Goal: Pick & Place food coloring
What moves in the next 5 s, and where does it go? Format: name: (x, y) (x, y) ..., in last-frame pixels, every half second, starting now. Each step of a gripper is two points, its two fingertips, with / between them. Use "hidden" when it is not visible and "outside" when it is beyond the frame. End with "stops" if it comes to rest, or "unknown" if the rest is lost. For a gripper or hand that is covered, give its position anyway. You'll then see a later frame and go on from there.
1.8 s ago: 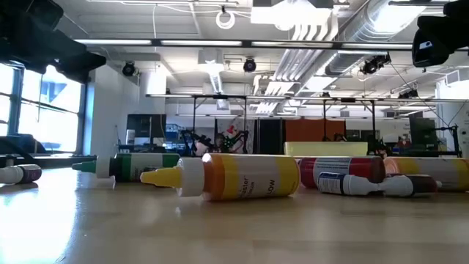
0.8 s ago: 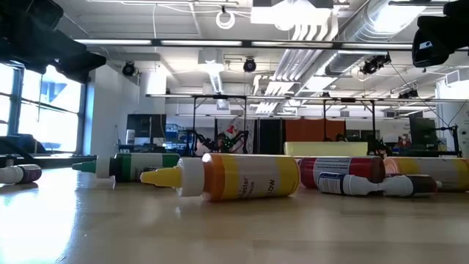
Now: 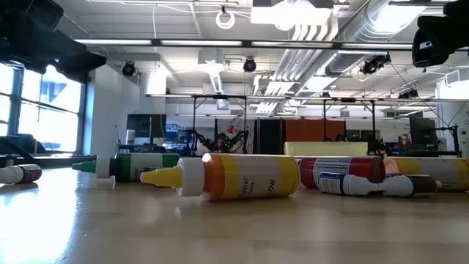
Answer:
robot's left gripper: (105, 60)/(86, 49) (105, 60)/(86, 49) (105, 60)/(86, 49) (105, 60)/(86, 49) (105, 60)/(86, 49) (105, 60)/(86, 49) (108, 42)/(89, 28) (109, 27)/(91, 8) (115, 34)/(102, 17) (121, 46)/(116, 32) (119, 36)/(115, 22)

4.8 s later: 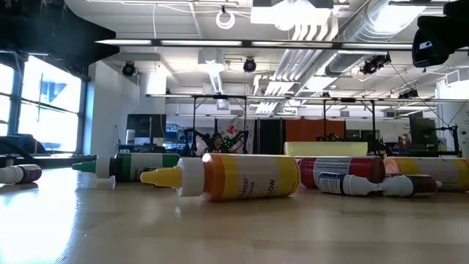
robot's left gripper: (121, 45)/(117, 32) (118, 42)/(114, 28) (115, 36)/(111, 20) (125, 21)/(121, 10) (145, 47)/(144, 40) (158, 16)/(160, 6) (158, 16)/(161, 6) (159, 14)/(160, 2) stops
robot's right gripper: (449, 9)/(423, 20) (448, 9)/(423, 20) (449, 9)/(423, 20) outside outside outside (337, 86)/(337, 96) (343, 149)/(346, 154) (348, 158)/(351, 161) (346, 160)/(349, 162) (343, 178)/(346, 179)

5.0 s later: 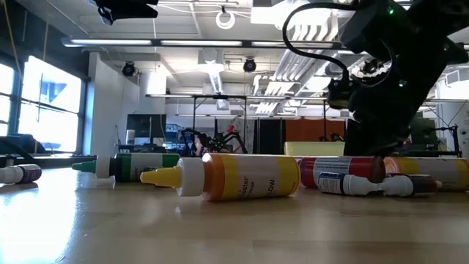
red food coloring bottle: (333, 169) (333, 169) (330, 167) (314, 131) (320, 79) (342, 117) (341, 126) (342, 134) (346, 140) (350, 145) (350, 146)
robot's right gripper: (343, 178)/(346, 179) (340, 175)/(343, 175) (345, 176)/(347, 177) (338, 130)/(338, 131) (342, 79)/(341, 76) (364, 112)/(360, 109) (361, 117)/(352, 115) (353, 117)/(344, 116) (362, 127)/(352, 127) (361, 134)/(350, 134) (359, 132)/(345, 129)

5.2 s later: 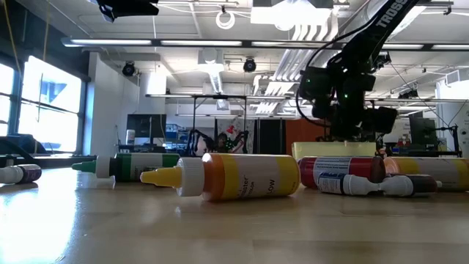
green food coloring bottle: (132, 167) (132, 167) (132, 167) (132, 167) (132, 167) (132, 167) (132, 167) (132, 167) (134, 167) (137, 167) (152, 146)
robot's left gripper: (160, 10)/outside (160, 9)/outside (161, 6)/outside (166, 20)/(163, 8) (170, 35)/(168, 25) (163, 62)/(160, 53) (114, 115)/(112, 107) (99, 156)/(90, 156) (111, 160)/(102, 161) (117, 172)/(110, 175) (130, 155)/(122, 158)
robot's right gripper: (360, 129)/(345, 125) (358, 118)/(343, 111) (359, 94)/(347, 84) (337, 65)/(333, 51) (333, 27)/(319, 37) (422, 81)/(401, 93) (433, 120)/(409, 126) (392, 96)/(375, 101) (385, 87)/(369, 94) (378, 83)/(364, 90) (360, 68)/(350, 76)

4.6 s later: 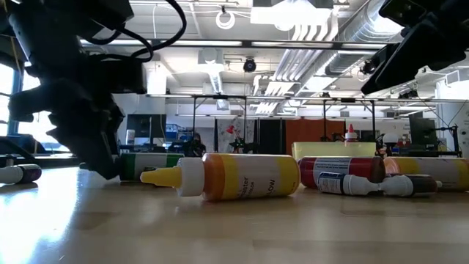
green food coloring bottle: (138, 167) (156, 140) (199, 103) (235, 73) (242, 74) (253, 73) (257, 74) (261, 75) (270, 73) (289, 70) (300, 123)
robot's left gripper: (118, 171)/(112, 174) (146, 136)/(138, 139) (213, 75)/(209, 77) (217, 83)/(213, 85) (226, 86)/(222, 88) (239, 78)/(235, 81) (241, 73)/(238, 76) (243, 71)/(241, 73) (256, 56)/(255, 59) (275, 59)/(273, 66) (294, 113)/(288, 120)
robot's right gripper: (377, 83)/(363, 90) (350, 56)/(339, 65) (283, 45)/(280, 52) (274, 29)/(275, 36) (266, 32)/(268, 42) (267, 52)/(269, 60) (268, 62)/(271, 69) (270, 70)/(274, 75) outside/(307, 0) outside/(337, 3) (351, 25)/(363, 22)

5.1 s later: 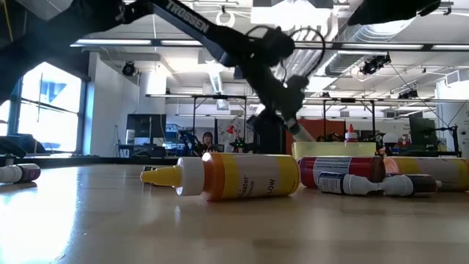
red food coloring bottle: (350, 146) (337, 146) stops
green food coloring bottle: (302, 136) (298, 146) (298, 147) (299, 149) (299, 149) stops
pale yellow bin: (334, 155) (322, 155) stops
robot's left gripper: (291, 122)/(284, 128) (288, 124)/(280, 129) (287, 126)/(279, 130) (293, 124)/(280, 132) (294, 115)/(282, 124) (282, 70)/(276, 82) (237, 56)/(239, 56) (210, 11)/outside outside (195, 40)/(190, 28) (192, 70)/(185, 60)
robot's right gripper: (349, 23)/(360, 21) (349, 24)/(360, 22) (349, 24)/(360, 22) (343, 20)/(353, 19) (341, 20)/(349, 19) (342, 24)/(351, 23) (344, 21)/(352, 20) (342, 20)/(349, 22) (340, 22)/(345, 26) (339, 16)/(340, 23) (308, 53)/(310, 59)

